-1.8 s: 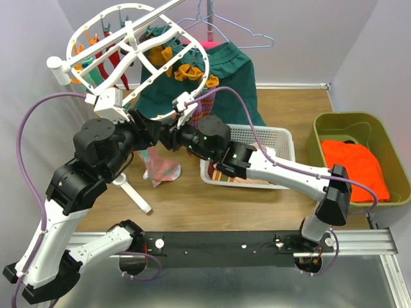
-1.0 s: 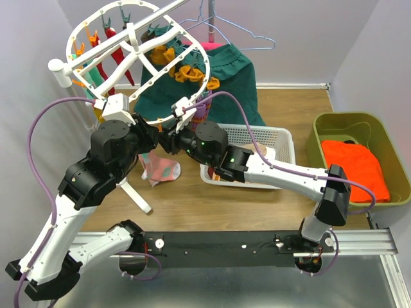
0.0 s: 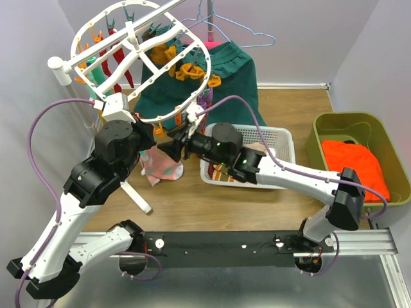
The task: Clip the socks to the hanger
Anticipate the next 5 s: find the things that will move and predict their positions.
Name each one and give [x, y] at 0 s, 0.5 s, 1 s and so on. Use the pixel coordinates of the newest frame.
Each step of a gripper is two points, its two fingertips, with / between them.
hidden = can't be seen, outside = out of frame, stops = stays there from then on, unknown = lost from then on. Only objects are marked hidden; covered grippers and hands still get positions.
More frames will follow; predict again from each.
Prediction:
orange clothes clip: [178, 116] hidden hidden hidden hidden hidden hidden hidden [170, 119] stops
robot's left gripper: [150, 125]/[150, 125] [150, 125]/[150, 125] [148, 124]/[148, 124] [146, 124]/[146, 124] [135, 122]/[152, 117] [140, 128]/[158, 123] [141, 130]/[157, 126] [145, 127]/[152, 126] [149, 125]/[151, 124] stops
robot's right gripper: [158, 145]/[167, 133] [162, 142]/[166, 130] [156, 139]/[159, 129] [154, 132]/[154, 132] [151, 134]/[151, 134] [151, 135]/[151, 135] [150, 135]/[150, 135] [151, 135]/[151, 135] [159, 147]/[163, 135] [202, 148]/[213, 138] [220, 159]/[227, 154]

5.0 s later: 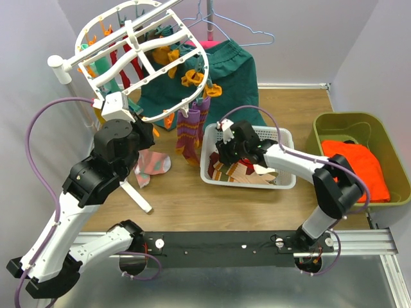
beige striped sock with maroon cuff: [240, 169] [241, 166] [242, 162] [243, 158] [226, 154] [206, 160] [191, 166] [188, 163] [187, 162] [187, 160] [185, 158]
orange clothes clip: [155, 131] [155, 131] [156, 131] [157, 131] [158, 130] [159, 130] [160, 130] [162, 130] stops
orange clothes clip: [168, 119] [169, 119] [169, 119] [170, 119] [170, 119] [172, 118] [173, 117] [174, 117] [175, 116] stops
robot's left gripper: [147, 125]/[149, 124] [149, 125]/[151, 124] [149, 125]/[151, 124] [149, 125]/[152, 124] [151, 124]/[153, 123] [152, 123]/[154, 123] [153, 123]/[155, 122] [154, 122]/[156, 122] [157, 122]/[159, 121] stops
robot's right gripper: [220, 160]/[227, 154] [214, 163]/[219, 158] [223, 149]/[223, 149] [230, 138]/[230, 138] [225, 134]/[225, 134] [205, 140]/[205, 140] [184, 149]/[184, 149] [181, 147]/[181, 147] [180, 145]/[180, 145] [179, 144]/[179, 144] [176, 141]/[176, 141]

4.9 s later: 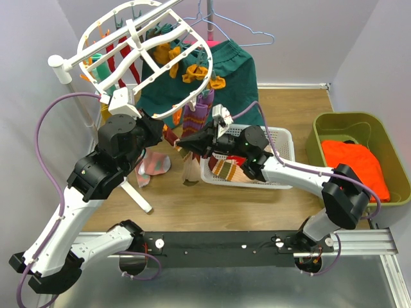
white oval clip hanger: [145, 59] [145, 59] [145, 60] [146, 61] [146, 62] [146, 63] [146, 63] [145, 64] [145, 65] [145, 67] [143, 69]
beige striped sock with maroon cuff: [186, 158] [182, 158] [171, 156] [166, 155] [161, 154] [168, 159] [157, 159] [147, 156] [142, 156] [140, 159] [139, 161]
orange clothes clip: [177, 115] [178, 114] [178, 114] [178, 115] [177, 115] [170, 117] hidden hidden hidden [149, 130] [149, 131]
robot's left gripper: [159, 122]/[161, 121] [153, 122]/[168, 119] [147, 123]/[163, 120] [141, 124]/[157, 120] [134, 124]/[150, 121] [146, 123]/[161, 122] [153, 124]/[168, 123] [143, 131]/[156, 128] [145, 130]/[148, 129] [141, 128]/[144, 127] [143, 127]/[145, 127]
robot's right gripper: [177, 141]/[177, 141] [176, 140]/[176, 140] [175, 141]/[178, 132] [178, 130]/[182, 120] [169, 124]/[172, 113] [167, 123]/[168, 120] [158, 131]/[159, 128] [150, 136]/[152, 133] [149, 138]/[151, 135] [154, 148]/[158, 137] [154, 143]/[155, 134]

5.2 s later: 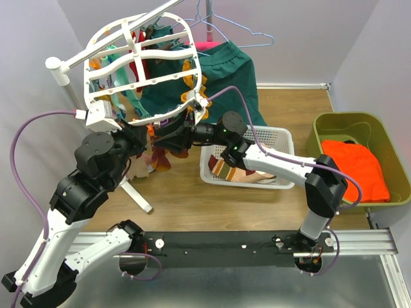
white oval clip hanger: [143, 69] [141, 69] [141, 68] [145, 62] [146, 61] stops
beige striped sock with maroon cuff: [137, 158] [139, 162] [138, 159] [145, 156] stops
robot's left gripper: [144, 126]/[145, 126] [146, 126]/[147, 125] [147, 126]/[149, 125] [143, 123]/[158, 119] [146, 128]/[162, 124] [139, 128]/[154, 123] [145, 126]/[158, 122] [146, 125]/[157, 122] [147, 124]/[156, 122] [147, 122]/[152, 121] [148, 121]/[152, 121]
robot's right gripper: [153, 143]/[154, 133] [152, 138]/[153, 130] [153, 132]/[153, 132] [155, 133]/[155, 133] [156, 132]/[156, 132] [156, 133]/[156, 133] [156, 133]/[156, 133] [156, 133]/[156, 133] [156, 133]/[156, 133] [158, 143]/[160, 135] [189, 148]/[198, 138]

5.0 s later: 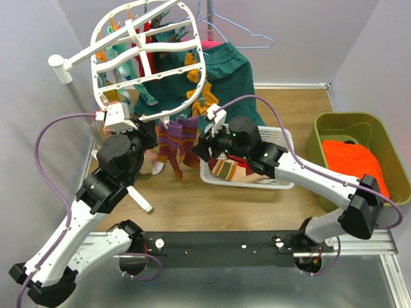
beige striped sock with maroon cuff: [238, 173] [238, 173] [238, 172] [239, 171] [241, 155] [217, 138] [180, 176] [179, 168] [180, 161] stops
robot's right gripper: [192, 148]/[202, 138] [216, 162]/[223, 154] [214, 173]/[218, 168] [221, 163]/[221, 163] [231, 137]/[231, 137] [217, 120]/[217, 120] [173, 167]/[173, 167] [174, 154]/[174, 154] [173, 144]/[173, 144] [177, 145]/[177, 145] [176, 141]/[176, 141]

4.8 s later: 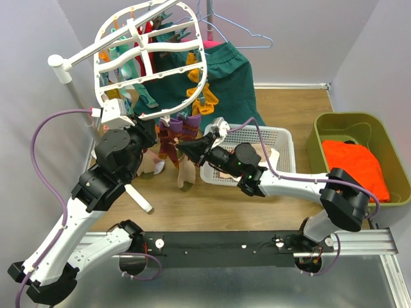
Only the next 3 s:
beige striped sock with maroon cuff: [181, 160] [179, 158] [178, 156] [169, 155] [162, 154] stops
robot's left gripper: [147, 121]/[151, 120] [148, 121]/[152, 120] [146, 122]/[157, 119] [138, 123]/[155, 117] [103, 137]/[121, 135] [61, 167]/[76, 164] [75, 164]/[91, 159]
robot's right gripper: [177, 143]/[177, 143] [175, 138]/[175, 138] [172, 135]/[172, 135] [170, 140]/[175, 132] [208, 141]/[225, 125] [282, 145]/[305, 142] [293, 147]/[316, 147]

